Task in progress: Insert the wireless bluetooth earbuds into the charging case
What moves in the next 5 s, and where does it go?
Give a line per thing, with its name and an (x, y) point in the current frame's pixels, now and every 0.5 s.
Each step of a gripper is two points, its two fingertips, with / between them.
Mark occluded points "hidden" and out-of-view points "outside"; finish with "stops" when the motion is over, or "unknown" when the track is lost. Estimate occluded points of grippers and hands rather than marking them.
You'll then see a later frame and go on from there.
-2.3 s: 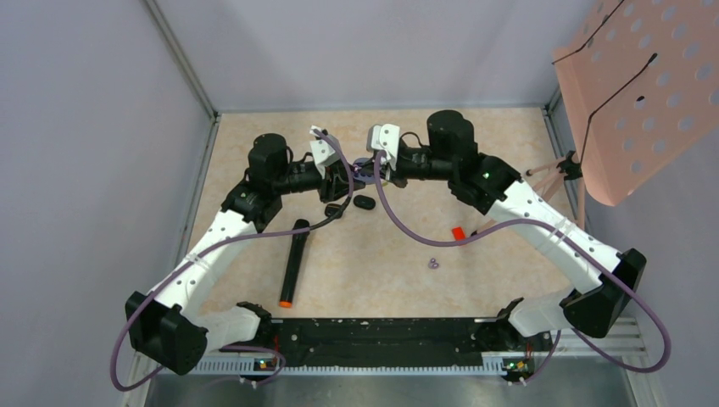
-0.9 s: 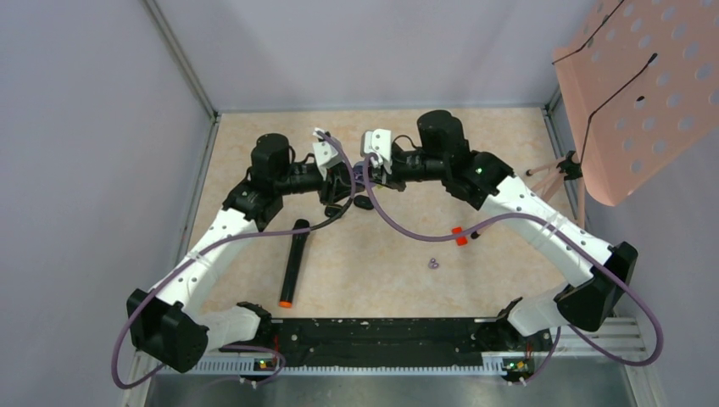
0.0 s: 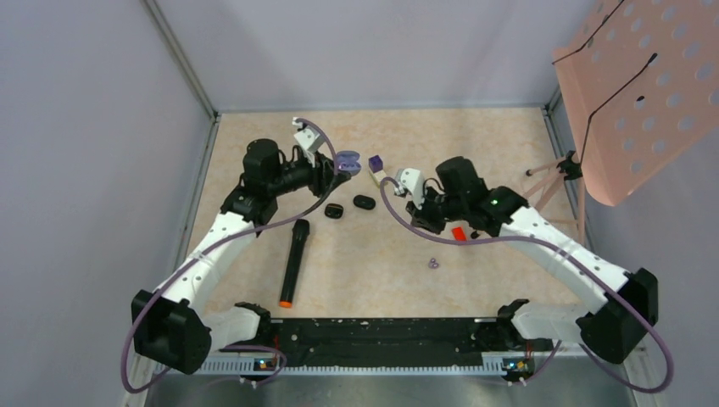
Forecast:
purple charging case: (347, 162) (337, 159) (327, 155) (325, 155) (324, 154) (323, 152) (322, 148) (321, 147) stops
small purple earbud: (434, 263) hidden hidden hidden hidden hidden (420, 243) hidden hidden hidden (428, 246)
robot's left gripper: (344, 168)/(350, 175) (327, 162)/(334, 166) (324, 163)/(331, 167) (321, 163)/(329, 167) (321, 161)/(329, 165) (325, 162)/(333, 166) (319, 154)/(327, 158) (316, 155)/(324, 158) stops
robot's right gripper: (412, 222)/(413, 220) (420, 260)/(423, 254) (430, 273)/(433, 262) (433, 260)/(433, 257) (439, 236)/(437, 224) (423, 235)/(423, 231) (403, 234)/(406, 231) (411, 239)/(415, 236) (414, 243)/(418, 240) (421, 235)/(425, 231) (423, 245)/(431, 236)

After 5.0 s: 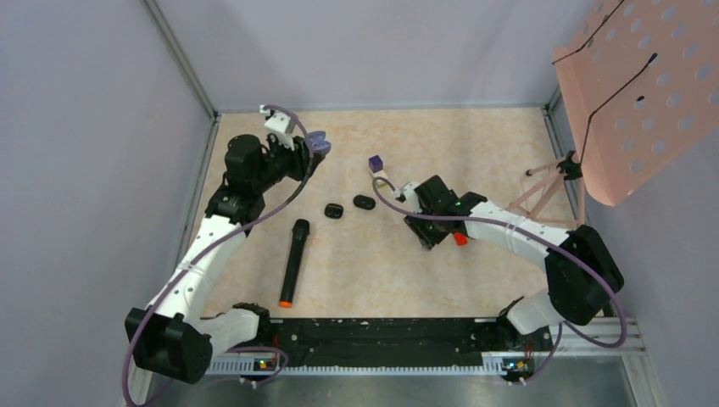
purple charging case: (318, 143) (317, 143) (317, 144) (316, 144) (316, 147) (318, 147) (328, 156) (348, 170) (342, 178) (331, 174) (324, 170)
small purple earbud: (428, 246) (430, 238) (431, 233) hidden hidden hidden hidden (392, 234) stops
robot's left gripper: (314, 150)/(323, 154) (313, 152)/(322, 155) (313, 152)/(321, 155) (312, 152)/(320, 155) (313, 155)/(321, 158) (314, 156)/(322, 159) (316, 156)/(324, 160) (348, 180)/(351, 188) (338, 181)/(342, 189) (329, 181)/(335, 187) (321, 177)/(328, 182)
robot's right gripper: (423, 242)/(431, 235) (436, 244)/(442, 233) (434, 219)/(436, 215) (436, 240)/(435, 234) (435, 244)/(433, 238) (432, 235)/(430, 230) (424, 214)/(424, 214) (390, 170)/(390, 170) (412, 212)/(413, 210) (410, 227)/(413, 226) (395, 229)/(400, 229)

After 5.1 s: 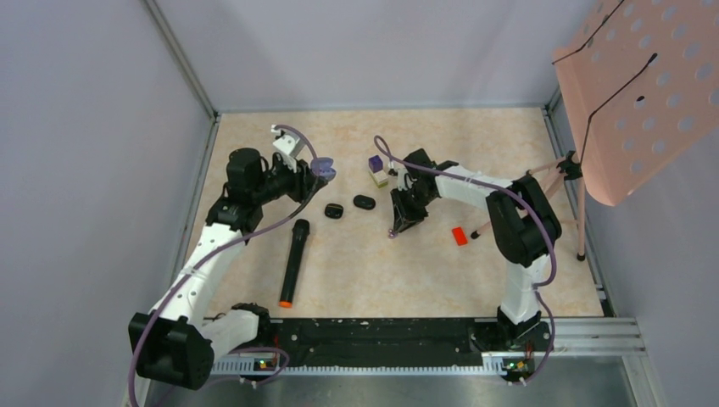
purple charging case: (322, 169) (318, 168) (314, 166) (310, 162) (304, 157) (297, 157) (293, 156) (294, 156) (295, 155) (295, 155) (323, 163)
small purple earbud: (392, 234) (389, 236) (384, 235) (381, 229) (373, 226) (373, 226) (373, 227) (373, 229) (375, 226) (379, 214) hidden
robot's left gripper: (319, 175)/(326, 180) (314, 175)/(322, 179) (310, 173)/(318, 178) (307, 170)/(315, 175) (302, 165)/(310, 169) (292, 164)/(301, 168) (290, 164)/(299, 168) (290, 164)/(299, 168) (292, 163)/(300, 167) (292, 162)/(301, 166) (322, 172)/(327, 177)
robot's right gripper: (395, 231)/(399, 231) (394, 235)/(397, 234) (386, 239)/(388, 238) (383, 222)/(383, 222) (380, 210)/(381, 208) (368, 213)/(370, 209) (373, 222)/(374, 217) (373, 225)/(374, 223) (375, 227)/(375, 227) (374, 213)/(374, 213) (374, 152)/(374, 152)

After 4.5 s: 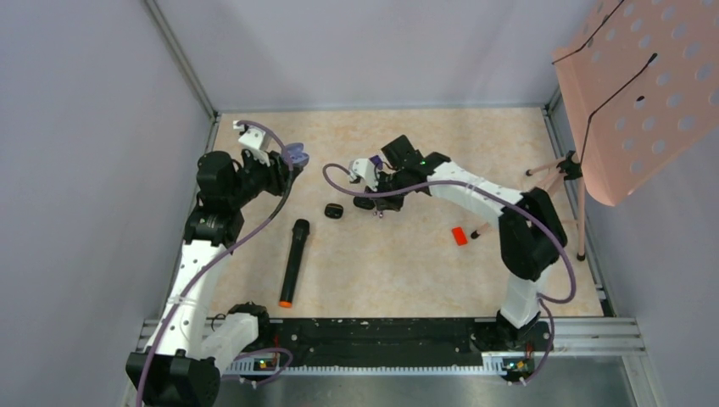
purple charging case: (295, 155) (325, 163) (348, 167) (344, 163) (329, 164) (319, 165) (317, 168) (316, 170) stops
small purple earbud: (380, 214) hidden hidden (411, 249) (413, 255) hidden hidden hidden hidden (413, 244) hidden
robot's left gripper: (293, 163)/(301, 166) (330, 175)/(335, 180) (346, 173)/(349, 179) (342, 169)/(346, 175) (326, 171)/(332, 175) (317, 173)/(324, 177) (313, 177)/(320, 180) (313, 176)/(320, 179) (313, 175)/(320, 179) (315, 178)/(321, 182) (313, 181)/(320, 186)
robot's right gripper: (377, 209)/(377, 208) (371, 150)/(371, 150) (360, 151)/(360, 150) (369, 149)/(369, 148) (410, 238)/(413, 231) (419, 263)/(417, 258) (413, 262)/(411, 257) (414, 254)/(413, 252) (408, 226)/(408, 225) (421, 253)/(420, 249) (419, 252)/(417, 247)

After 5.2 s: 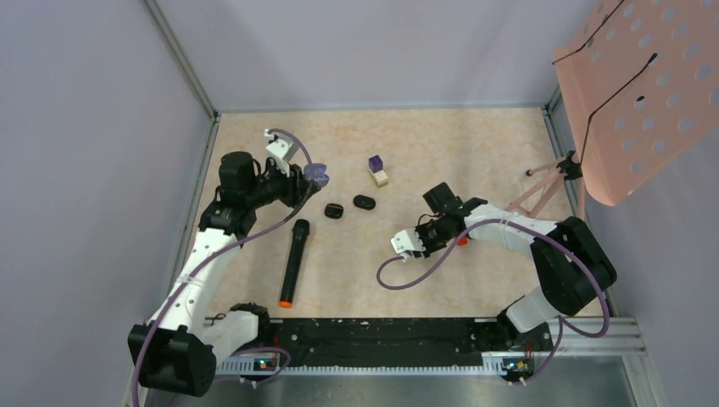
small purple earbud: hidden hidden hidden (406, 235) (407, 235) (408, 237) (414, 246) (421, 247) (421, 247) (421, 247) hidden
robot's right gripper: (418, 249)/(415, 244) (414, 245)/(411, 240) (405, 243)/(403, 240) (402, 218)/(403, 212) (402, 234)/(411, 228) (396, 239)/(404, 232) (412, 242)/(415, 240) (422, 237)/(434, 237) (433, 243)/(432, 238) (431, 254)/(429, 251) (431, 253)/(427, 249)

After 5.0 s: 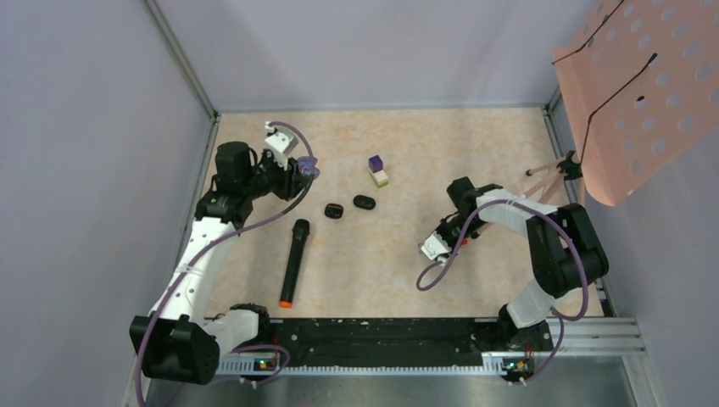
robot's right gripper: (430, 252)/(426, 248) (420, 251)/(416, 247) (411, 249)/(409, 247) (391, 220)/(393, 216) (411, 219)/(412, 216) (405, 210)/(407, 207) (401, 209)/(410, 202) (410, 224)/(415, 219) (417, 230)/(416, 224) (415, 217)/(411, 205) (410, 226)/(405, 220)

